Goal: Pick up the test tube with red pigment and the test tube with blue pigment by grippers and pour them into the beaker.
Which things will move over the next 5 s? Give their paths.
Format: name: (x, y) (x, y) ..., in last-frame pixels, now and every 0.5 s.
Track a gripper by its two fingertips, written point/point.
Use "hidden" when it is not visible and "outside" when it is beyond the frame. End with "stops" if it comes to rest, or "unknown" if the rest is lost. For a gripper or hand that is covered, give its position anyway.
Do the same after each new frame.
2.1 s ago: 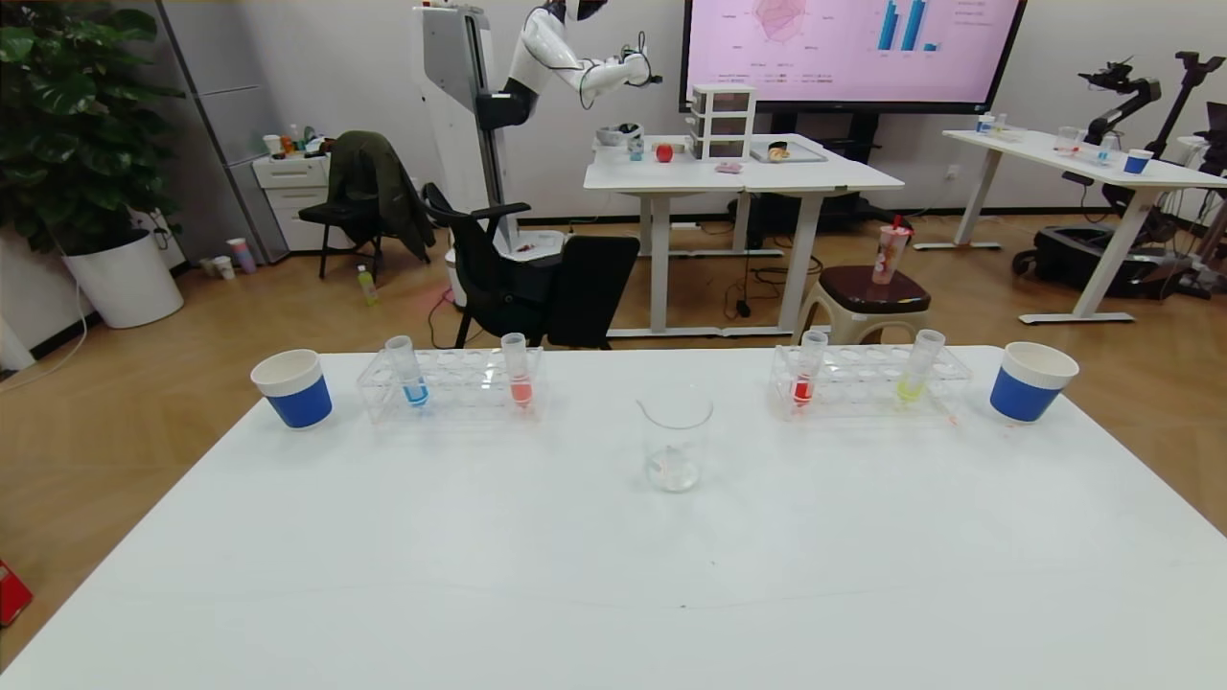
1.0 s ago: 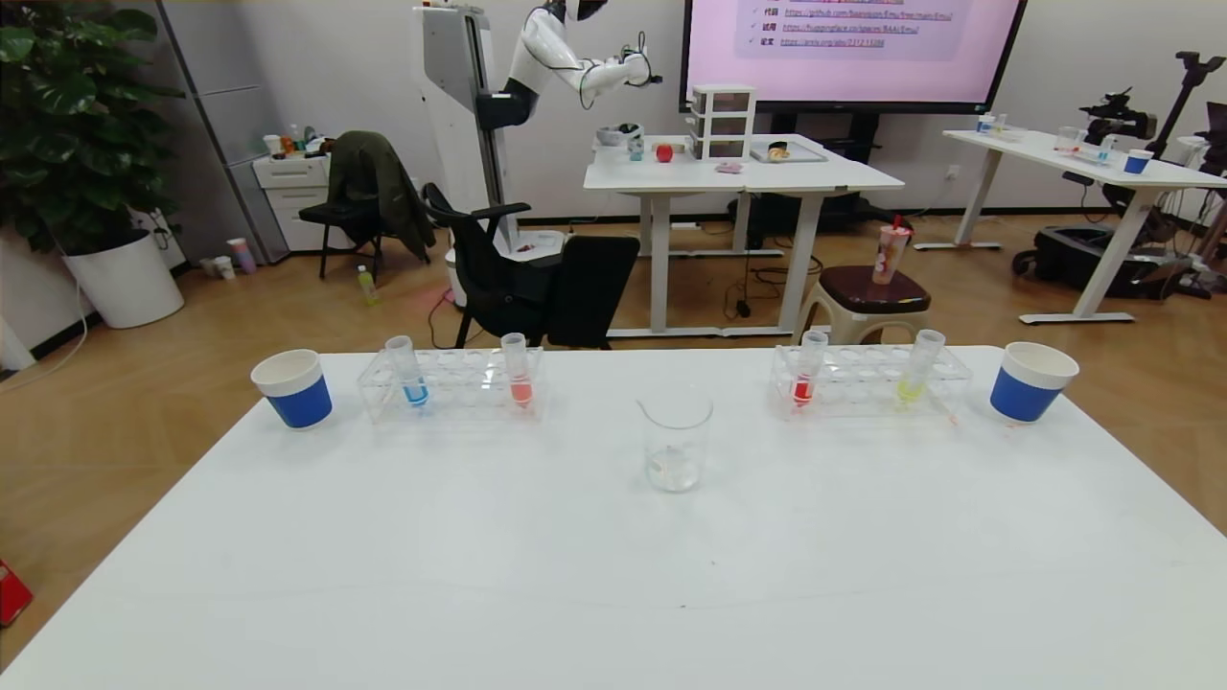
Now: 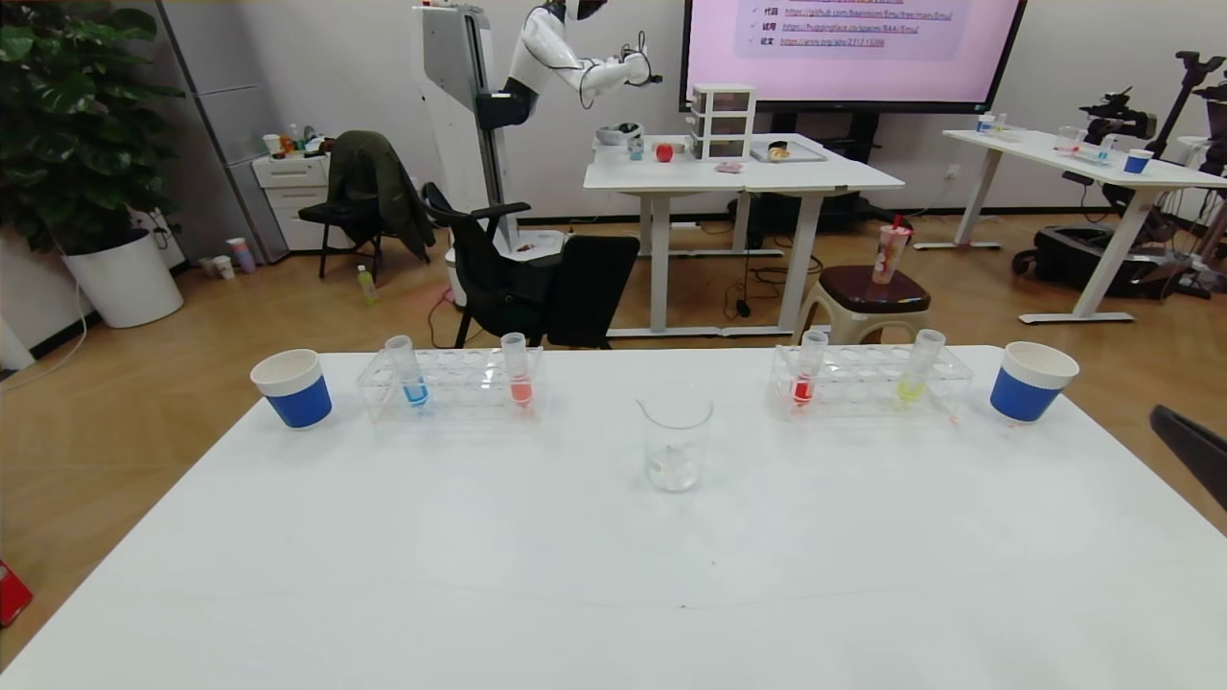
test tube with red pigment: (807, 370) (807, 370) (807, 370) (807, 370) (807, 370) (807, 370) (809, 364) (813, 338) (815, 305) (757, 314) (722, 318)
right gripper: (1154, 410)/(1225, 410) (1028, 393)/(1104, 388) (902, 376)/(982, 366) (797, 360)/(878, 348) (779, 350)/(857, 345) (779, 347)/(847, 343) (799, 339)/(832, 337) (804, 313)/(839, 311) (807, 280)/(844, 276) (745, 302)/(778, 284) (705, 321)/(733, 292)

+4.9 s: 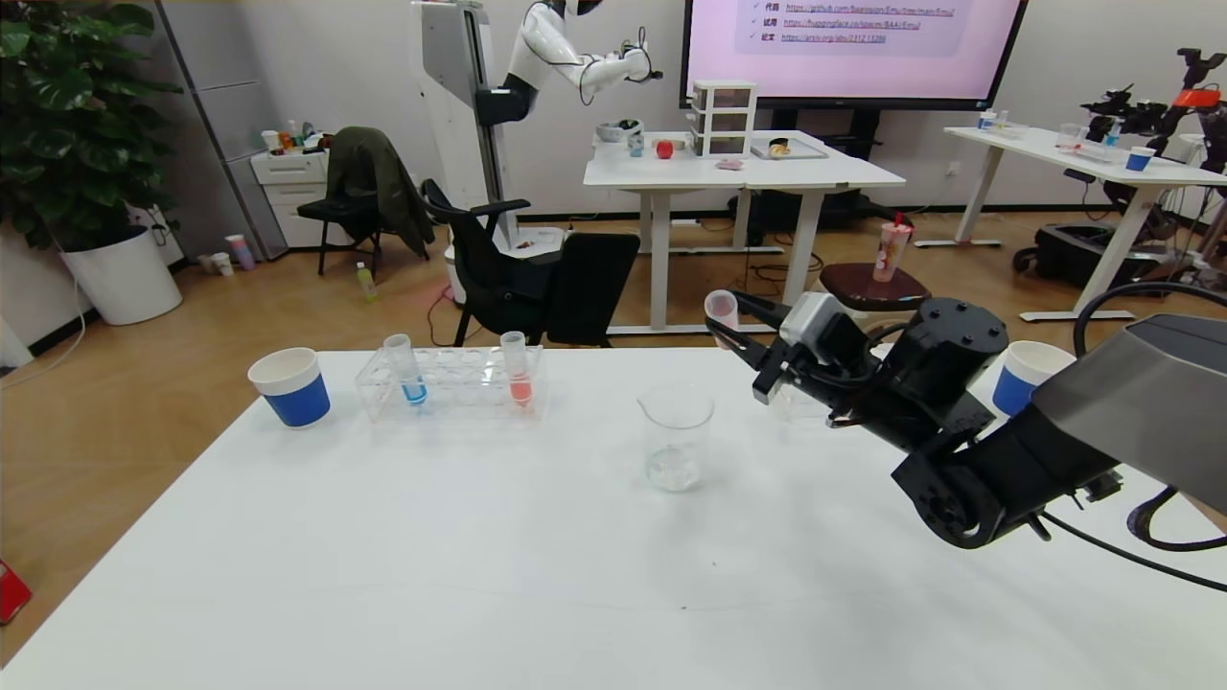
test tube with red pigment: (723, 320) (717, 308) (709, 298) (692, 298) (694, 318) (695, 326) (693, 330) (692, 331) (709, 289) (786, 265) (865, 247)
right gripper: (706, 322)/(734, 293) (701, 316)/(724, 285) (694, 317)/(710, 282) (683, 323)/(691, 287) (686, 345)/(692, 310) (690, 357)/(691, 324) (689, 363)/(689, 331) (687, 365)/(685, 334) (698, 316)/(706, 280) (770, 263)/(798, 234) (853, 228)/(893, 217)

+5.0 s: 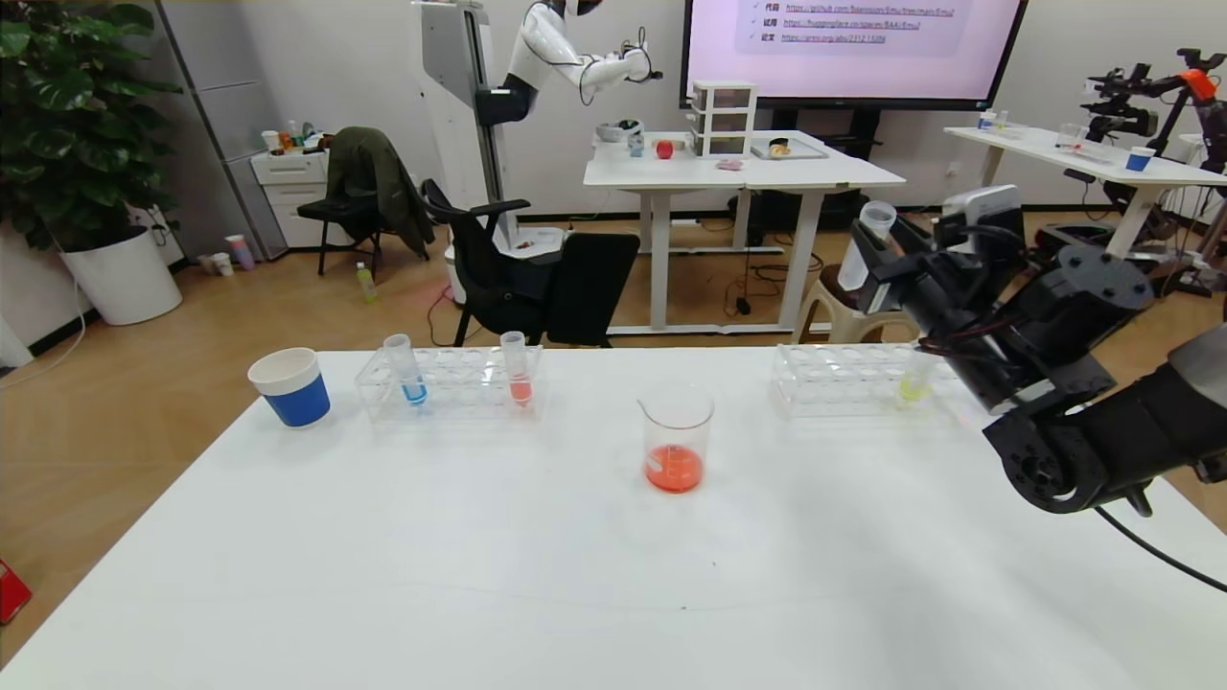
test tube with red pigment: (865, 247) (925, 268) (1020, 267) (1083, 277) (1074, 321) (1060, 356) (1048, 373) stops
right gripper: (853, 228)/(893, 217) (913, 243)/(954, 235) (1008, 235)/(1051, 232) (1072, 246)/(1116, 246) (1067, 291)/(1108, 294) (1053, 320)/(1103, 326) (1025, 322)/(1110, 330) (957, 295)/(1054, 294) (951, 252)/(1059, 243) outside outside

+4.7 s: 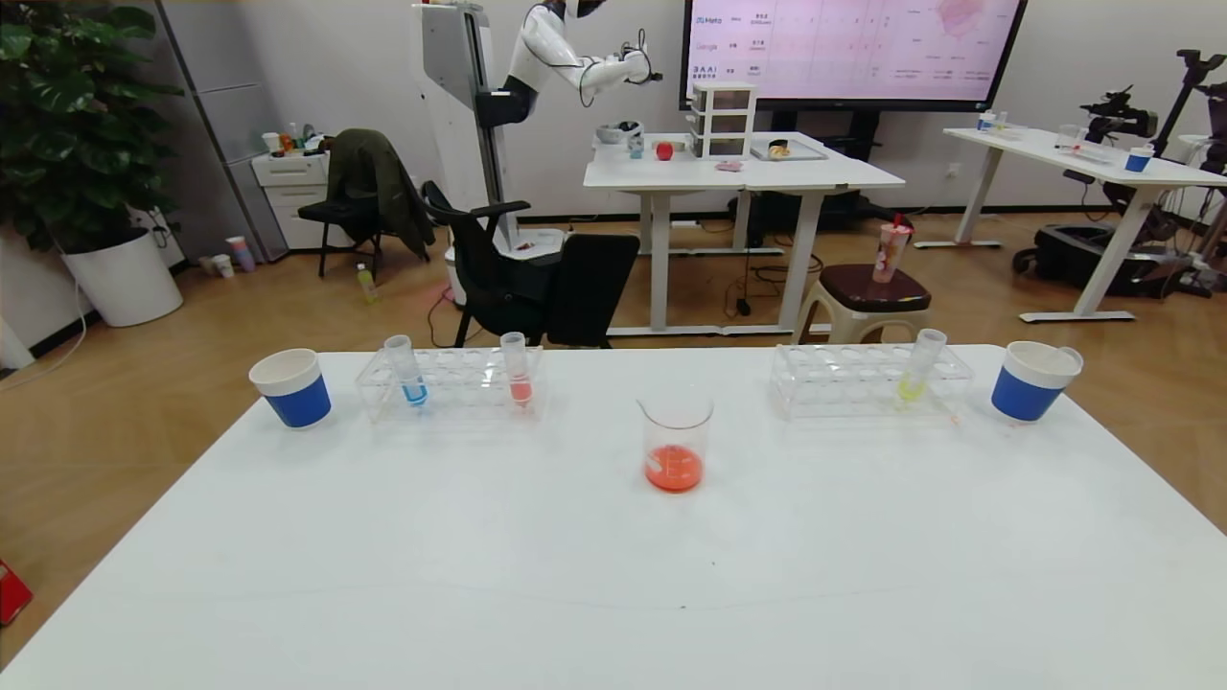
left gripper: outside outside outside outside outside outside (179, 309)/(306, 316) (289, 335)/(390, 339) (323, 352)/(413, 352) (352, 355)/(433, 351) (366, 352)/(444, 346)

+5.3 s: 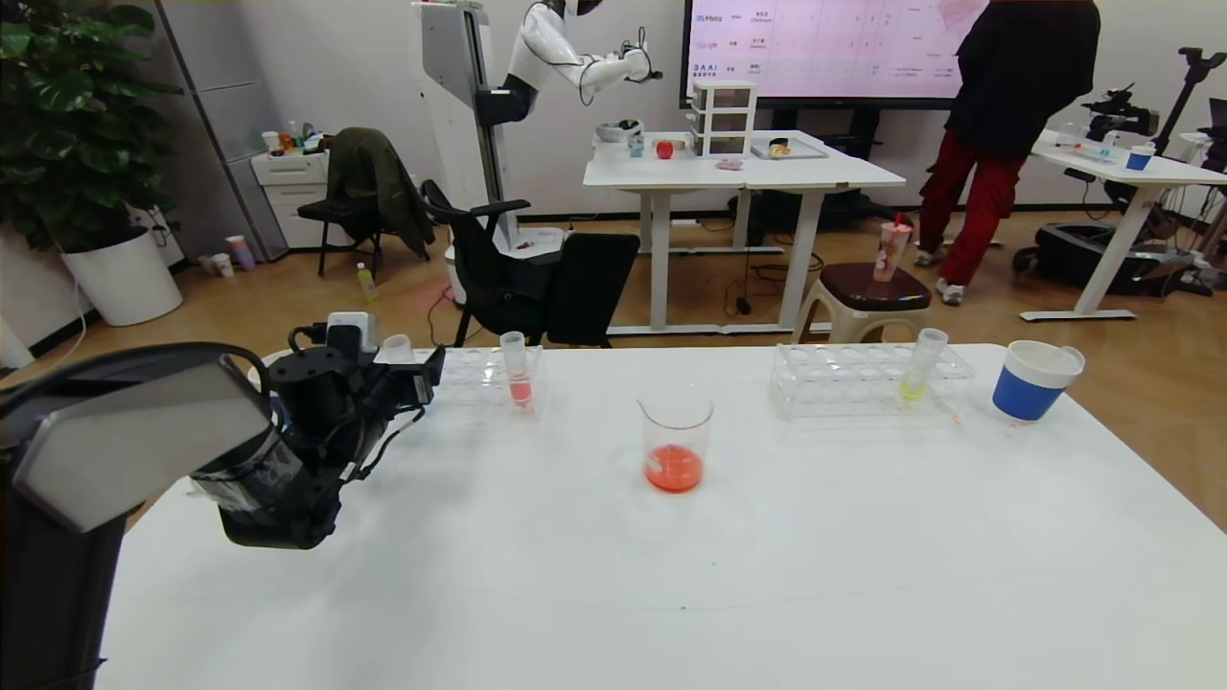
test tube with blue pigment: (408, 374) (408, 368) (433, 330) (458, 289) (511, 260) (615, 277) (650, 306) (651, 324) (653, 333) stops
left gripper: (368, 355)/(445, 349) (384, 347)/(421, 343) (409, 305)/(446, 300) (434, 261)/(474, 254) (493, 227)/(533, 229) (610, 244)/(640, 272) (656, 283)/(671, 317) (667, 309)/(671, 343) (672, 323)/(672, 354) (675, 333)/(672, 364) (677, 337)/(669, 368)

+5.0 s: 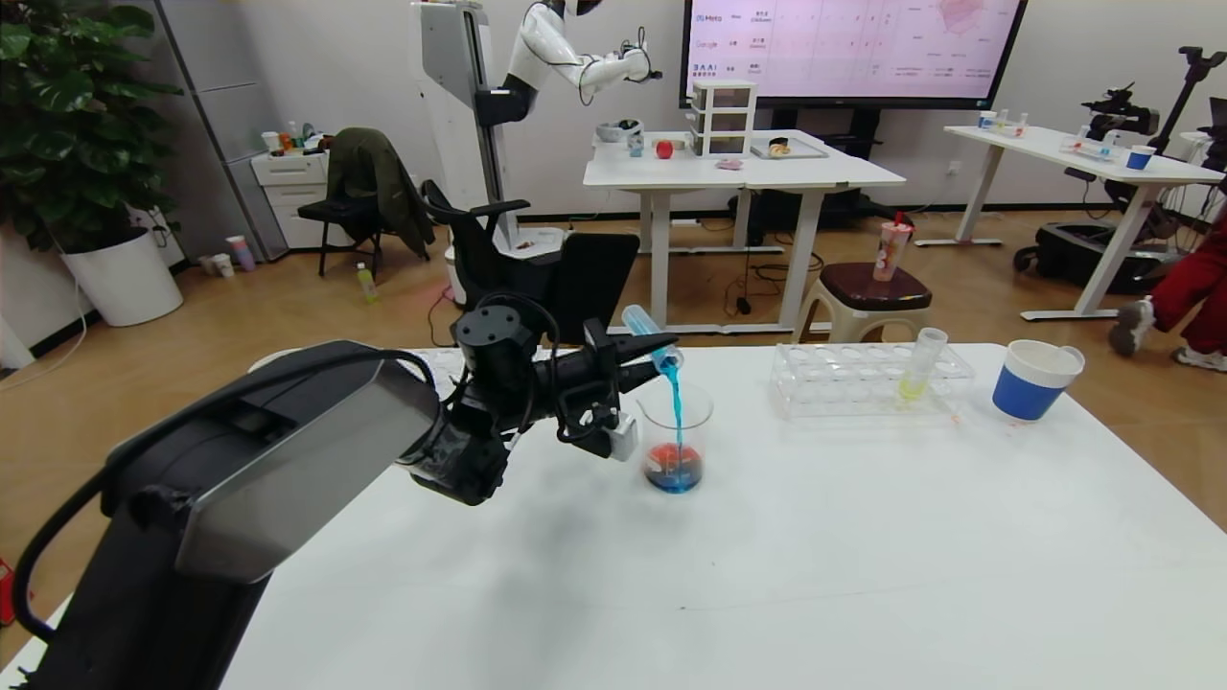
test tube with blue pigment: (652, 341) (652, 343) (649, 336) (623, 305) (601, 308) (581, 318) (468, 286) (299, 285) (245, 311) (270, 352) (276, 370)
left gripper: (677, 337)/(669, 368) (677, 343)/(667, 372) (674, 330)/(669, 360) (634, 275)/(650, 305) (592, 280)/(624, 291) (563, 290)/(601, 293) (441, 260)/(481, 256) (265, 260)/(308, 253) (211, 288)/(253, 279) (239, 330)/(278, 321) (234, 342)/(304, 334)

